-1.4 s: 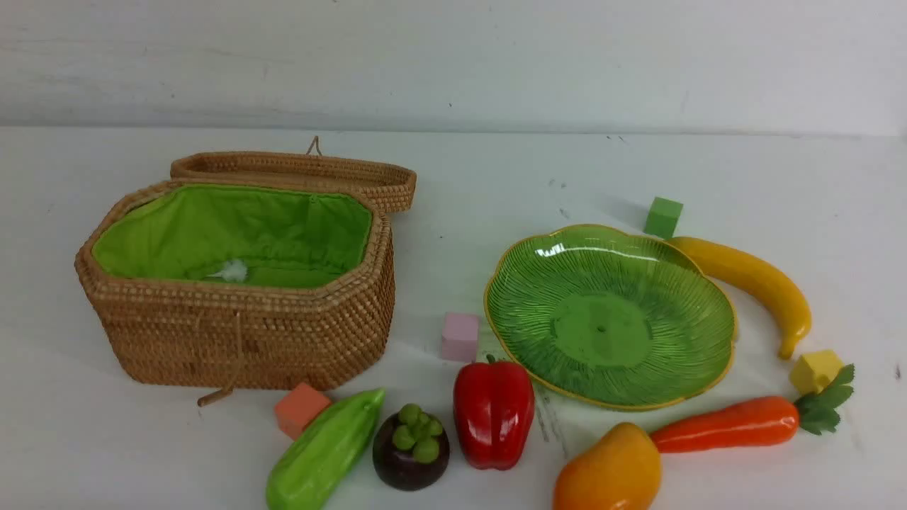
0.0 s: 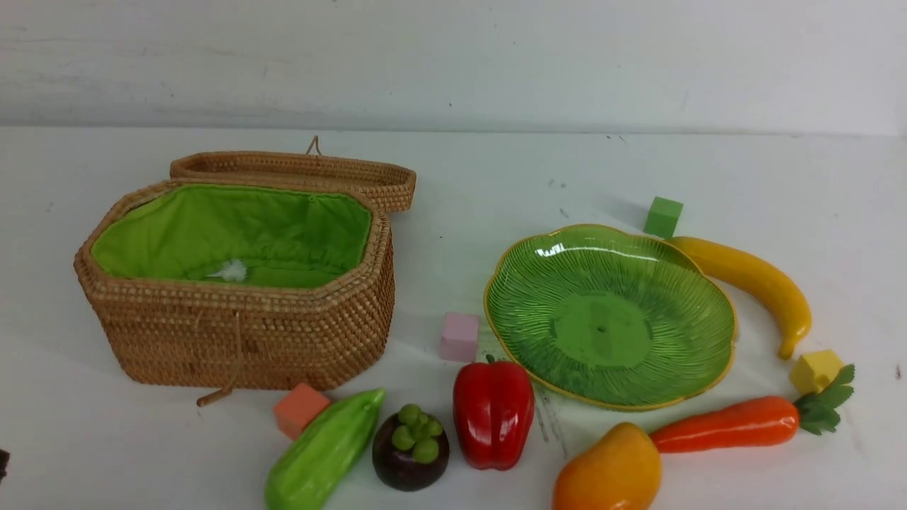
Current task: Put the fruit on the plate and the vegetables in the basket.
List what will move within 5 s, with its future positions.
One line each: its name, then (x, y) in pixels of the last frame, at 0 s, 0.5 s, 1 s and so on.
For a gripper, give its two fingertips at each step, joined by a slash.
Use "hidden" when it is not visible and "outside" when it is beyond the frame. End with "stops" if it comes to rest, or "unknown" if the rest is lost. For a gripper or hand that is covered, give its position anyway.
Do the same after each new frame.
green gourd: (323, 452) (323, 452) (323, 452) (323, 452) (323, 452) (323, 452) (320, 452) (318, 450) (302, 398) (286, 251) (278, 213)
robot's left gripper: outside outside (111, 396)/(111, 396) (222, 459)/(222, 459) (289, 477)/(290, 478) (287, 448)/(340, 482) (286, 458)/(333, 491) (274, 480)/outside (259, 456)/(312, 491) (217, 231)/(266, 283) (224, 192)/(259, 240)

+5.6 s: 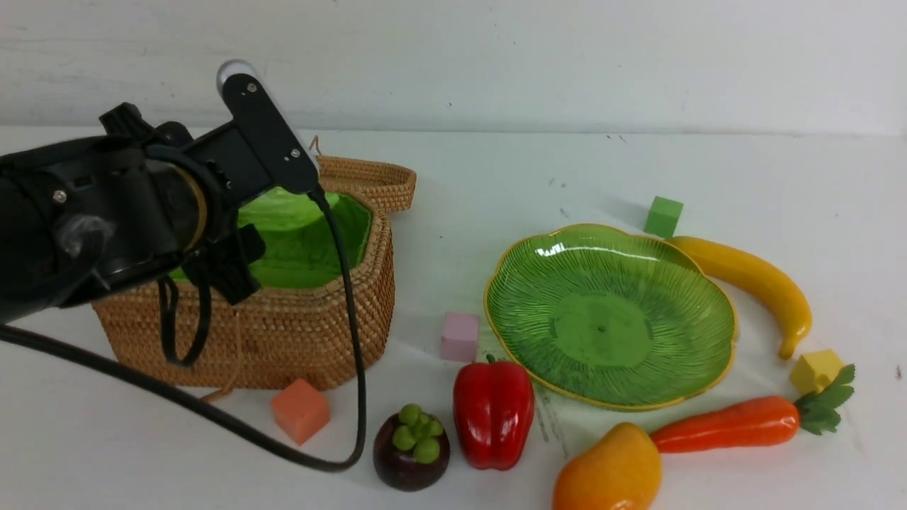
purple mangosteen: (411, 448) (411, 448) (411, 448) hidden hidden hidden (632, 276) (637, 302) (619, 315) (569, 324) (548, 327)
robot's left gripper: (192, 171)/(236, 232) (204, 232)/(256, 265) (383, 474)/(401, 486) (397, 412)/(460, 468) (405, 421)/(455, 471) (377, 430)/(428, 475) (502, 287)/(568, 321) (624, 287)/(682, 316) (611, 287)/(676, 318) (571, 290)/(605, 300) (478, 433)/(510, 443)

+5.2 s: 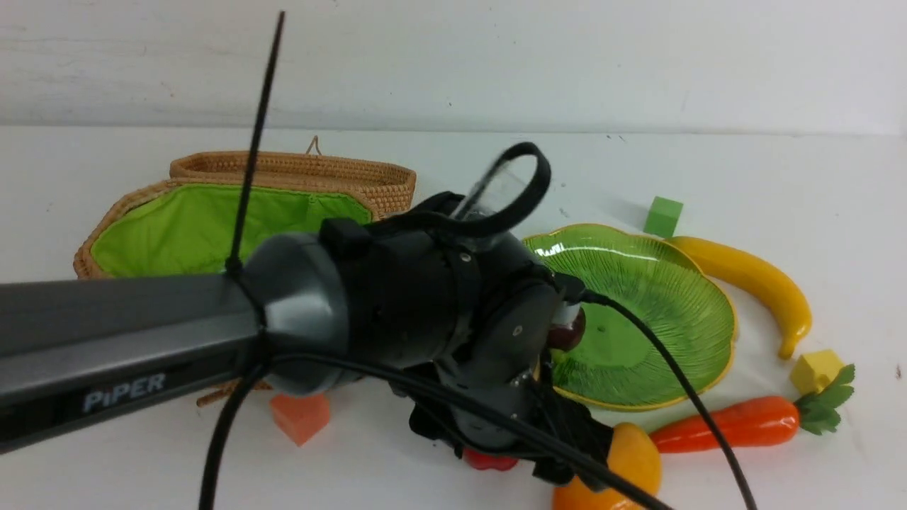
robot's left gripper: (472, 439)/(549, 465) (462, 439)/(537, 464) (480, 437)/(538, 456) (466, 454)/(516, 468) (488, 411)/(555, 421) (482, 398)/(565, 386) (475, 398)/(553, 384) (490, 440)/(562, 418) (475, 424)/(546, 406) (454, 427)/(526, 415) (449, 421)/(520, 414)

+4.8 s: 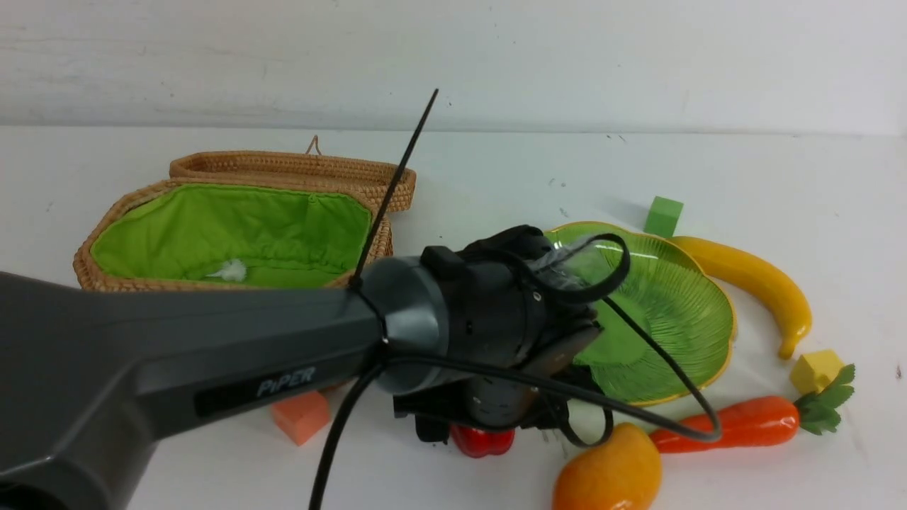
red bell pepper: (485, 407) (485, 407) (481, 407) (481, 298) (441, 179) (279, 188) (275, 240) (274, 272) stops
robot's left gripper: (452, 424)/(524, 415) (449, 425)/(520, 419) (455, 425)/(513, 421) (448, 402)/(514, 406) (343, 166)/(411, 200) (194, 186)/(240, 229) (163, 166)/(230, 224) (162, 156)/(167, 157) (162, 415)/(162, 415) (126, 445)/(126, 445) (131, 453)/(131, 453)
robot's right gripper: outside outside outside outside outside outside outside outside (709, 453)/(725, 448) (606, 441)/(682, 452) (593, 459)/(664, 475)

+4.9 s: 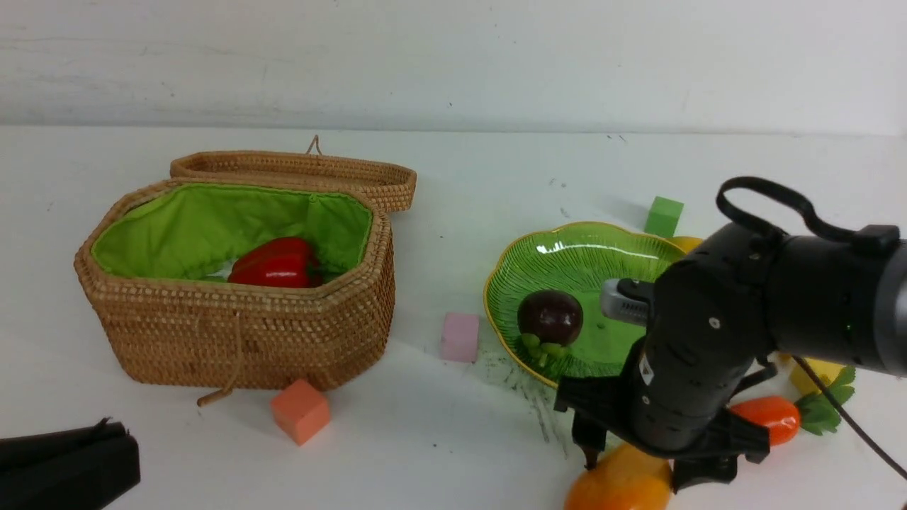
orange mango: (621, 480) (619, 480) (622, 483) (640, 494) (678, 504) hidden hidden hidden (658, 305) (621, 303) (618, 303)
robot's left gripper: (131, 453)/(131, 453) (132, 456)/(132, 456) (132, 456)/(132, 456) (134, 456)/(134, 456) (131, 446)/(131, 446) (131, 446)/(131, 446) (130, 443)/(130, 443) (148, 490)/(148, 490) (165, 498)/(165, 498) (170, 509)/(170, 509) outside
robot's right gripper: (592, 454)/(673, 473) (594, 466)/(658, 478) (591, 473)/(654, 477) (600, 480)/(663, 481) (644, 419)/(646, 418) outside outside (638, 390)/(703, 375) (612, 280)/(667, 279) (658, 266)/(722, 252) (855, 376)/(862, 365)

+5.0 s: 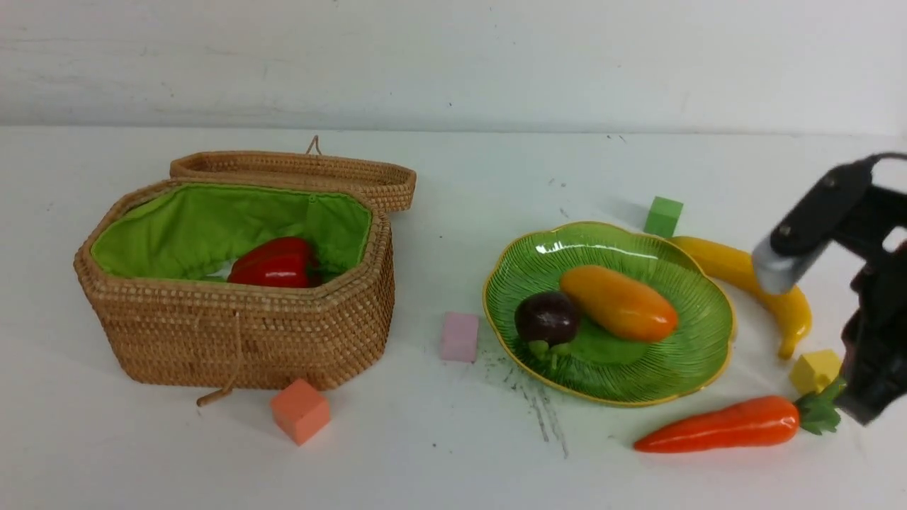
orange carrot with green leaves: (753, 421) (753, 421) (755, 438) (757, 456) (581, 384) (379, 265) (249, 219) hidden hidden hidden hidden
robot's left gripper: outside outside outside outside outside outside outside outside (138, 430)/(140, 432) (145, 432)/(146, 434) (148, 441)/(149, 444)
robot's right gripper: (855, 376)/(862, 365) (770, 456)/(776, 389) (750, 466)/(753, 405) (748, 488)/(752, 448) outside/(710, 496) (311, 260)/(344, 222) (225, 213)/(257, 176) (282, 188)/(323, 140) (739, 79)/(740, 78) (809, 286)/(852, 290) (761, 311)/(808, 312)

